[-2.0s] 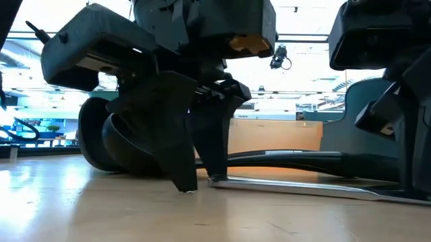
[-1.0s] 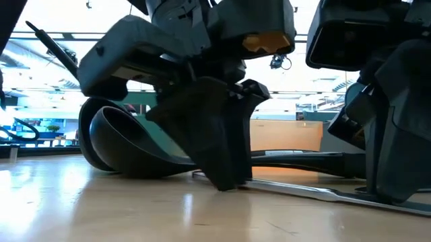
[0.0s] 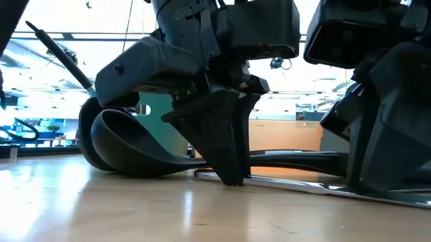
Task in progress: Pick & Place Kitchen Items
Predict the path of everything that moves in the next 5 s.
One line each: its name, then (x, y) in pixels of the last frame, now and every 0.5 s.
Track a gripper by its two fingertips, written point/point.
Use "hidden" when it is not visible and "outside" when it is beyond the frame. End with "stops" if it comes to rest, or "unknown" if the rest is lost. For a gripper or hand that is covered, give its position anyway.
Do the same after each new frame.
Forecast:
silver table knife: (319, 188) (319, 187) (319, 186) (317, 183) (318, 180) (316, 180) (314, 181) (310, 180) (313, 175) stops
black ladle: (244, 159) (245, 159) (246, 159) (249, 159) (253, 159) (255, 159) stops
robot's left gripper: (239, 183)/(233, 187) (237, 182)/(230, 187) (238, 178)/(231, 184) (236, 174)/(229, 181) (237, 167)/(231, 175) (238, 163)/(233, 171) (235, 162)/(234, 163) (238, 140)/(230, 147) (248, 132)/(230, 143) (226, 173)/(211, 183) (220, 175)/(217, 177)
robot's right gripper: (365, 187)/(352, 191) (360, 174)/(335, 185) (338, 159)/(323, 168) (340, 166)/(328, 177) (363, 175)/(346, 188) (347, 180)/(341, 185) (353, 183)/(353, 184) (351, 181)/(351, 181) (350, 170)/(350, 170) (350, 170)/(350, 170) (343, 166)/(343, 166)

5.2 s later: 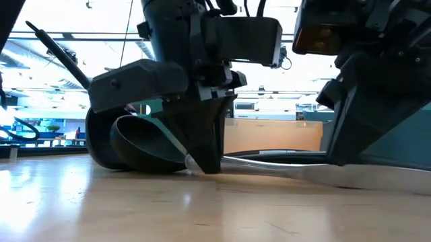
silver table knife: (313, 173) (306, 127) (298, 80) (296, 53) (303, 57) (308, 70) (307, 105) (312, 111) (321, 113) hidden hidden
robot's left gripper: (215, 169)/(214, 171) (205, 120)/(204, 122) (215, 66)/(213, 67) (232, 49)/(232, 51) (260, 52)/(259, 54) (270, 65)/(269, 66) (288, 98)/(287, 99) (296, 102)/(295, 104) (303, 104)/(302, 105) (306, 119)/(305, 121) (314, 129)/(313, 131)
robot's right gripper: (333, 160)/(330, 161) (322, 52)/(314, 64) outside outside outside stops

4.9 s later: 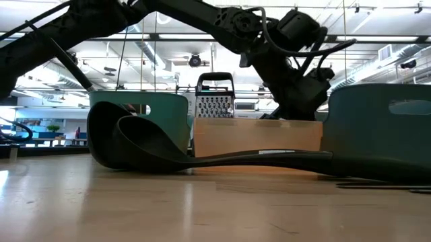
orange plastic bin: (258, 143) (251, 143) (244, 142) (238, 141) stops
dark green basket: (379, 129) (377, 123) (376, 116) (374, 110) (372, 109) (371, 110) (369, 124) stops
robot's left gripper: (313, 126)/(312, 128) (320, 132)/(318, 134) (319, 134)/(318, 136) (316, 145)/(314, 147) (315, 145)/(311, 147) (317, 140)/(313, 144) (319, 113)/(314, 117) (272, 79)/(268, 83) outside outside outside

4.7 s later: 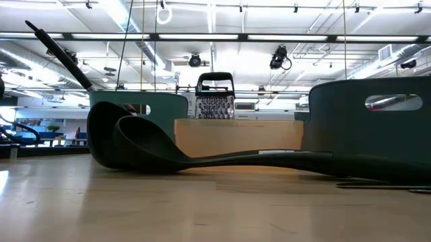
robot's left gripper: outside outside (120, 27)/(120, 27) (115, 13)/(114, 12) (111, 8)/(110, 7) stops
robot's right gripper: outside outside outside outside (277, 42)/(273, 63) (279, 123)/(277, 125) (311, 139)/(306, 137) (299, 158)/(297, 153) (297, 154)/(293, 153) (288, 142)/(287, 137) (298, 160)/(295, 155)

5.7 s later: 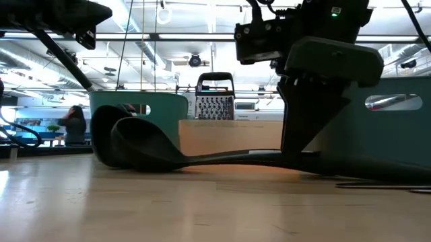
black ladle: (258, 159) (255, 159) (257, 115) (260, 60) (263, 9) (281, 1) (314, 9) (300, 47) (279, 78) (252, 96) (249, 98)
robot's right gripper: (286, 159)/(285, 153) (289, 178)/(289, 171) (288, 170)/(287, 166) (296, 76)/(294, 78) (281, 13)/(283, 19) outside/(271, 0) (298, 3)/(299, 5) (314, 57)/(311, 56) (303, 86)/(298, 83) (274, 90)/(268, 86) (267, 92)/(261, 88)

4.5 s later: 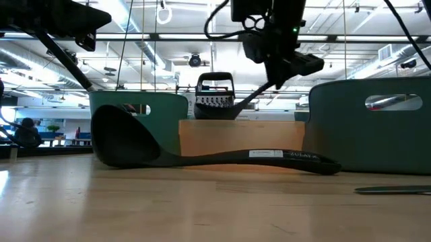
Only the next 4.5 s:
black ladle: (253, 96) (249, 98) (250, 102) (247, 115) hidden hidden hidden hidden hidden hidden
orange plastic bin: (242, 144) (242, 144) (242, 144) (237, 144) (233, 145) stops
robot's right gripper: (275, 90)/(270, 86) (267, 92)/(261, 88) (274, 94)/(267, 91) (271, 108)/(264, 104) (274, 122)/(267, 119) (279, 123)/(262, 114) (259, 67)/(253, 59) outside outside outside

